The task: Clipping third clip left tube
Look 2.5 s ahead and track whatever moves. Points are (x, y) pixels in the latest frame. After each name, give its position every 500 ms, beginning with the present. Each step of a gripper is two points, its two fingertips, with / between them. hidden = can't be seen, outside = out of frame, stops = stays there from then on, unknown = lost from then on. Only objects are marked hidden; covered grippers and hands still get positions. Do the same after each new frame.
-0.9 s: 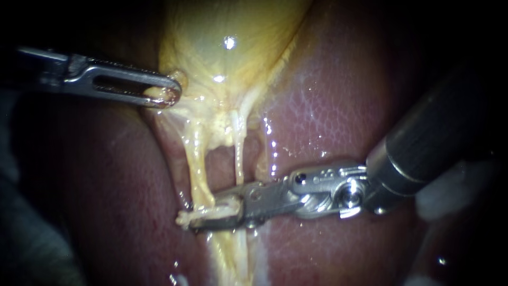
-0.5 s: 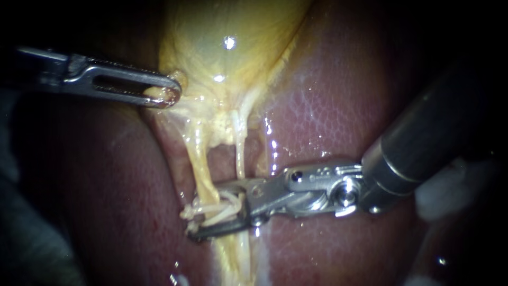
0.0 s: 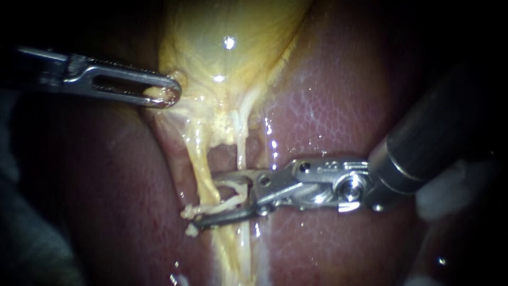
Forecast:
white surgical clip: (221, 199) (231, 184) (218, 186) (208, 183) (203, 175) (198, 166)
right gripper: (191, 226)/(197, 185) (203, 208)/(202, 172) (191, 210)/(191, 174) (181, 206)/(182, 172) (174, 196)/(175, 164) (167, 186)/(169, 156)

